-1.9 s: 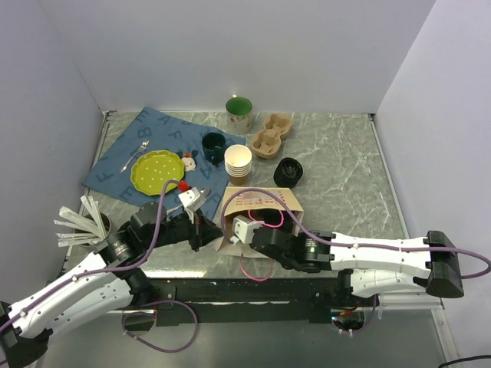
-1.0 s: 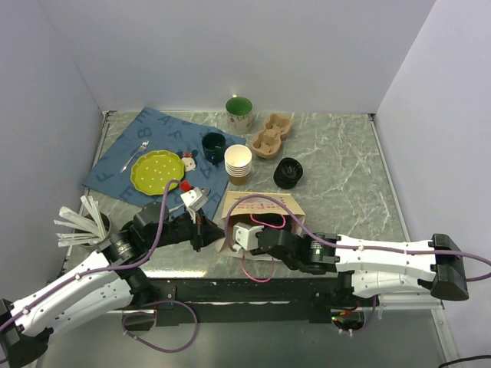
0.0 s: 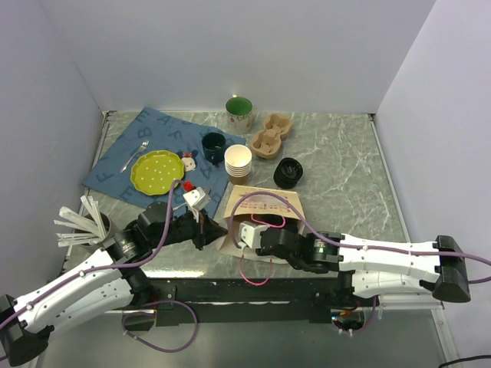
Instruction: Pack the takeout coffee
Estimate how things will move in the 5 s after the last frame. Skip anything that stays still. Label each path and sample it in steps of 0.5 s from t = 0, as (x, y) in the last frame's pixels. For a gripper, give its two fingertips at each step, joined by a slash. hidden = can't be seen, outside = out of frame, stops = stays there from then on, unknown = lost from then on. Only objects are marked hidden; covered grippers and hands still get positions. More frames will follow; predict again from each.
paper bag with pink handles: (260, 224) (260, 223) (259, 222) (258, 221) (255, 219) (253, 218) (251, 216) (251, 216) (261, 220) (269, 222) (275, 222)
robot's left gripper: (227, 230)/(227, 230) (227, 231)/(227, 231) (227, 231)/(227, 231) (226, 232)/(226, 232) (226, 232)/(226, 232) (226, 230)/(226, 230) (226, 229)/(226, 229) (227, 228)/(227, 228) (232, 225)/(232, 225) (236, 222)/(236, 222) (242, 219)/(242, 219)
robot's right gripper: (276, 231)/(280, 210) (273, 226)/(277, 206) (269, 222)/(273, 203) (266, 219)/(272, 201) (262, 217)/(268, 199) (261, 216)/(269, 198) (259, 214)/(268, 197) (260, 216)/(270, 195) (268, 222)/(280, 198) (275, 231)/(284, 209) (273, 233)/(280, 210)

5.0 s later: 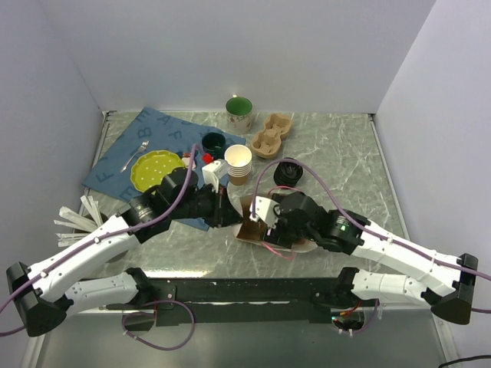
robot's left gripper: (242, 219)/(242, 219) (237, 209)/(245, 212) (234, 193)/(247, 198) (219, 169)/(247, 174) (195, 156)/(225, 155) (115, 156)/(140, 138) (83, 207)/(96, 190) (87, 210)/(97, 197) (85, 208)/(94, 197) (87, 200)/(87, 200) (77, 197)/(77, 197)
robot's right gripper: (273, 233)/(280, 210) (273, 229)/(280, 205) (274, 214)/(281, 196) (279, 200)/(286, 183) (281, 188)/(290, 172) (264, 168)/(285, 140) (264, 180)/(285, 154) (264, 183)/(284, 157) (269, 184)/(289, 158) (271, 183)/(292, 157) (267, 185)/(288, 160)

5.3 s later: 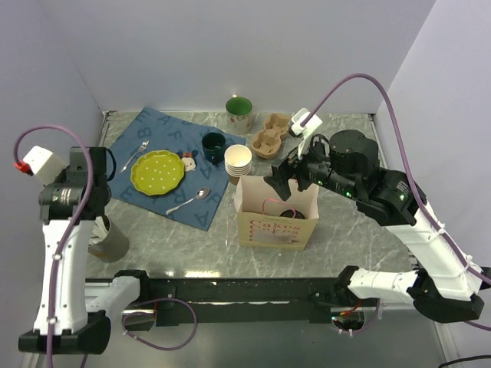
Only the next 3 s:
white wrapped straw: (97, 220) (114, 186) (156, 153) (192, 153) (224, 176) (252, 197) (263, 205)
robot's left gripper: (75, 196)/(75, 196) (47, 180)/(47, 180) (125, 137)/(125, 137) (157, 132)/(157, 132) (211, 151)/(211, 151) (216, 158)/(228, 154) (189, 171)/(208, 173)
robot's right gripper: (266, 176)/(289, 153) (282, 184)/(308, 167) (303, 179)/(330, 163) (308, 180)/(336, 163) (307, 180)/(335, 162) (315, 186)/(343, 170) (305, 203)/(330, 196)

